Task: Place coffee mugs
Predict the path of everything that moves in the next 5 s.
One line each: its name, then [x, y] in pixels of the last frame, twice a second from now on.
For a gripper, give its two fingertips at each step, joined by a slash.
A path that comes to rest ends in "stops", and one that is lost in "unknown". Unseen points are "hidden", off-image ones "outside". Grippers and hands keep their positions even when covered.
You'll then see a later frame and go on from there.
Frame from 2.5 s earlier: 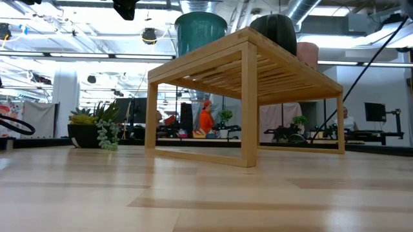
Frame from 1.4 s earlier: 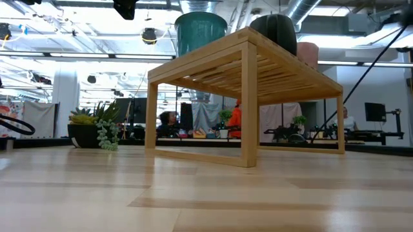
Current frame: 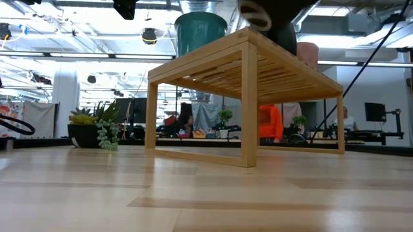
large black mug: [276, 3] [267, 6] [257, 9] [250, 11] [247, 13] stops
robot's right gripper: [288, 4]/[289, 6] [278, 23]/[279, 24] [262, 18]/[265, 22] [257, 19]/[260, 23] [255, 17]/[258, 22] [252, 15]/[259, 25] [255, 14]/[261, 24] outside/[263, 11] outside/[262, 8] outside outside

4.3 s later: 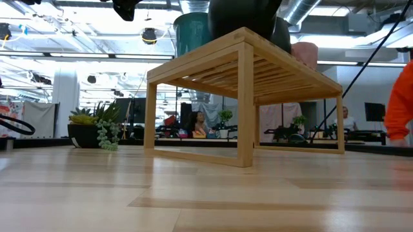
robot's left gripper: outside outside outside outside [145, 4]/outside [120, 40]/[119, 40] [107, 49]/[107, 49] [105, 48]/[105, 48] [105, 49]/[105, 49] [105, 54]/[105, 54] [107, 59]/[107, 59]
robot's right gripper: outside outside outside [335, 5]/[337, 13] [344, 21]/[341, 28] [341, 13]/[341, 13] [341, 11]/[341, 11] [338, 28]/[338, 28] [332, 46]/[332, 46] [333, 56]/[333, 56] [334, 57]/[333, 57]

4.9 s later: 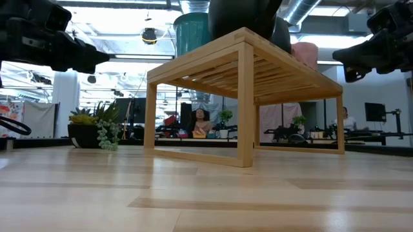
robot's left gripper: [107, 56]/[107, 56] [101, 82]/[101, 82] [100, 54]/[100, 54] stops

